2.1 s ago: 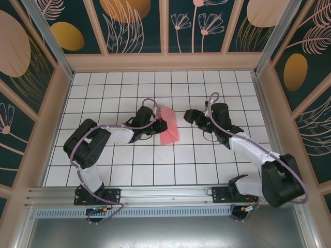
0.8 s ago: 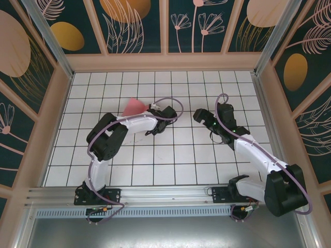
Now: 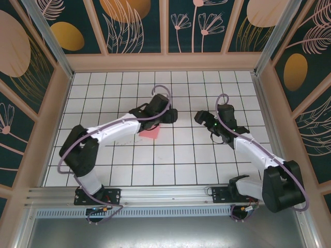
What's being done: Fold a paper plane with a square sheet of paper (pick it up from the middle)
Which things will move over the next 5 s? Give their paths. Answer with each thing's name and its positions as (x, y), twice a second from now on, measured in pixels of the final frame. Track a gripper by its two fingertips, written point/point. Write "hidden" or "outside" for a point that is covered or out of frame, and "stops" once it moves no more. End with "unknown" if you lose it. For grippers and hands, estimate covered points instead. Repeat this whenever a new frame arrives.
pink folded paper: (152, 123) (152, 123) (152, 123) (155, 126) (162, 133) stops
robot's left gripper: (161, 114)/(173, 114) (131, 117)/(147, 110) (115, 128)/(128, 117) (119, 126)/(131, 115) (132, 123)/(143, 115) (152, 124)/(158, 121) (158, 126)/(161, 124) (156, 128)/(159, 127) stops
robot's right gripper: (198, 117)/(210, 124) (170, 122)/(175, 124) (142, 124)/(146, 124) (147, 131)/(151, 131) (156, 139)/(161, 139) (172, 132)/(181, 136) (175, 131)/(185, 137) (174, 136)/(182, 141) (170, 139)/(176, 143) (169, 142)/(175, 145) (168, 142)/(173, 146)

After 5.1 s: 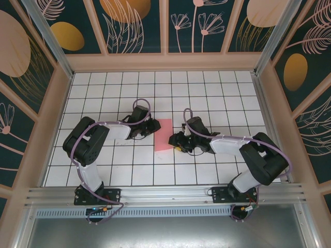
robot's right gripper: (168, 143)/(173, 146) (171, 145)/(172, 145) (176, 149)/(176, 149) (173, 144)/(173, 144) (165, 140)/(166, 140) (164, 140)/(165, 140) (163, 139)/(164, 139) (162, 138)/(162, 138) stops

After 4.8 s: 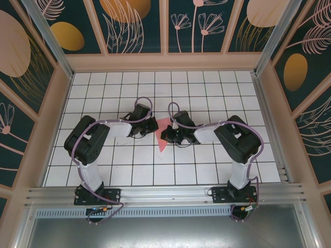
robot's left gripper: (157, 127)/(157, 127) (157, 127)/(157, 127) (157, 127)/(157, 127) (157, 127)/(157, 127) (152, 124)/(155, 122) (155, 124)/(156, 124) (159, 131)/(159, 131) (159, 134)/(160, 134) stops
robot's right gripper: (161, 138)/(161, 138) (161, 138)/(161, 138) (161, 138)/(161, 138) (161, 138)/(162, 139) (158, 137)/(162, 139) (161, 138)/(162, 139) (162, 139)/(162, 139) (162, 139)/(162, 139) (162, 139)/(162, 139) (165, 136)/(165, 136) (168, 136)/(168, 136)

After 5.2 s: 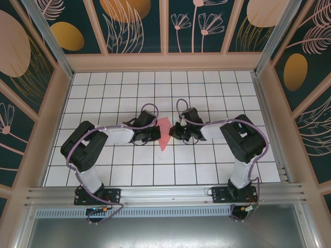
robot's right gripper: (170, 134)/(170, 134) (173, 130)/(173, 130) (175, 130)/(175, 130) (170, 136)/(170, 136) (164, 142)/(164, 142) (163, 146)/(164, 146) (165, 145)/(165, 145) (163, 142)/(163, 142) (167, 148)/(167, 148) (167, 134)/(167, 134) (168, 138)/(168, 138)

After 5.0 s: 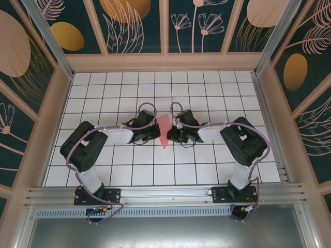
robot's left gripper: (158, 133)/(158, 133) (160, 137)/(160, 136) (164, 146)/(165, 146) (163, 147)/(163, 147) (163, 147)/(163, 147) (163, 147)/(163, 147) (163, 147)/(163, 147) (164, 142)/(165, 142) (164, 132)/(164, 132) (160, 136)/(160, 136) (160, 136)/(160, 136)
robot's right gripper: (168, 137)/(168, 138) (167, 139)/(167, 139) (166, 137)/(166, 137) (165, 139)/(166, 139) (166, 141)/(166, 141) (166, 142)/(166, 142) (173, 130)/(173, 130) (182, 123)/(182, 123) (179, 128)/(185, 131) (175, 129)/(180, 132) (172, 129)/(176, 131)

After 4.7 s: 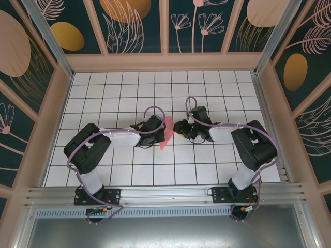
pink folded paper: (164, 130) (164, 130) (164, 130) (166, 128) (174, 116) (178, 123) (175, 126) (174, 127) (173, 127) (172, 128) (170, 129)
robot's left gripper: (160, 136)/(160, 136) (160, 136)/(160, 136) (160, 136)/(160, 136) (157, 134)/(160, 133) (147, 119)/(161, 116) (150, 127)/(164, 131) (158, 129)/(169, 139) (164, 131)/(171, 139) (167, 132)/(170, 137) (167, 134)/(168, 136) (164, 137)/(166, 139)
robot's right gripper: (173, 129)/(177, 132) (171, 129)/(175, 131) (170, 129)/(173, 131) (169, 131)/(169, 131) (176, 116)/(176, 116) (178, 125)/(178, 125) (178, 131)/(178, 131) stops

